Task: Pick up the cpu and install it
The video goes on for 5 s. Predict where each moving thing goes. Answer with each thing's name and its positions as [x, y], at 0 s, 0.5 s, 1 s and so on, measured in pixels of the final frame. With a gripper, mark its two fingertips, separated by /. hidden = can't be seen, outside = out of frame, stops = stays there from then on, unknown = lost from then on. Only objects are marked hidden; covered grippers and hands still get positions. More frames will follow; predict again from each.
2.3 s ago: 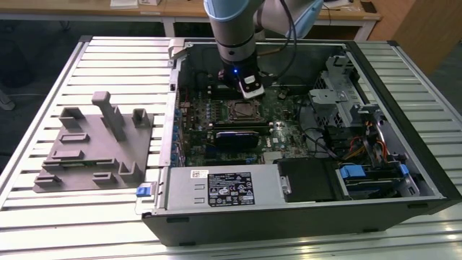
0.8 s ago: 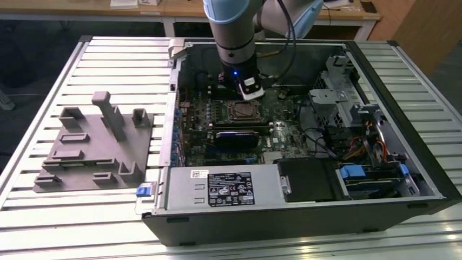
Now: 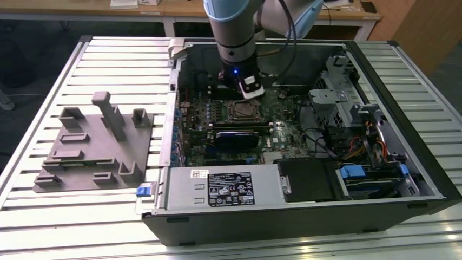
gripper: [247, 100]/[247, 100] [247, 97]/[247, 97] [247, 95]/[247, 95] [247, 95]/[247, 95] [248, 97]/[247, 97] [248, 99]/[248, 99] [248, 102]/[248, 102] [248, 104]/[248, 104] [247, 107]/[247, 107] [244, 109]/[244, 109] [243, 109]/[243, 109]

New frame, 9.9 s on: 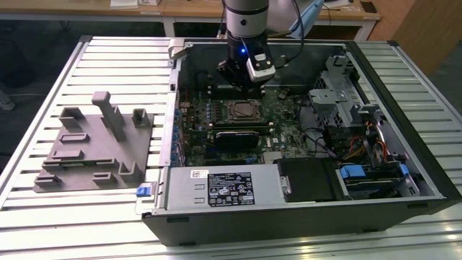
gripper: [246, 102]/[245, 102] [246, 102]/[245, 102] [246, 102]/[246, 102] [246, 104]/[246, 104] [246, 107]/[246, 107] [247, 109]/[247, 109] [247, 112]/[247, 112] [247, 115]/[246, 115] stops

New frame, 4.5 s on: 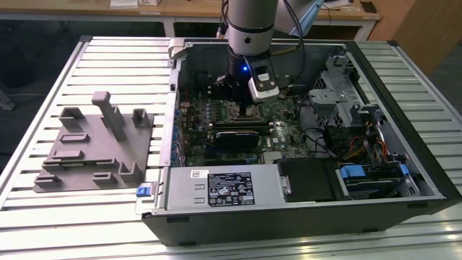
gripper: [244, 117]/[244, 117] [244, 117]/[244, 117] [242, 117]/[242, 117] [240, 118]/[240, 118] [240, 119]/[239, 119] [239, 120]/[239, 120] [238, 121]/[238, 121] [237, 122]/[237, 122] stops

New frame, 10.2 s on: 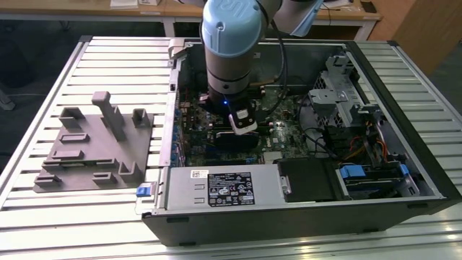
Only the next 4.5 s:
gripper: [228, 124]/[228, 124] [228, 124]/[227, 124] [228, 123]/[228, 123] [228, 121]/[228, 121] [228, 119]/[228, 119] [228, 117]/[228, 117] [228, 116]/[228, 116] [229, 116]/[228, 116] [231, 116]/[231, 116] [234, 115]/[234, 115]

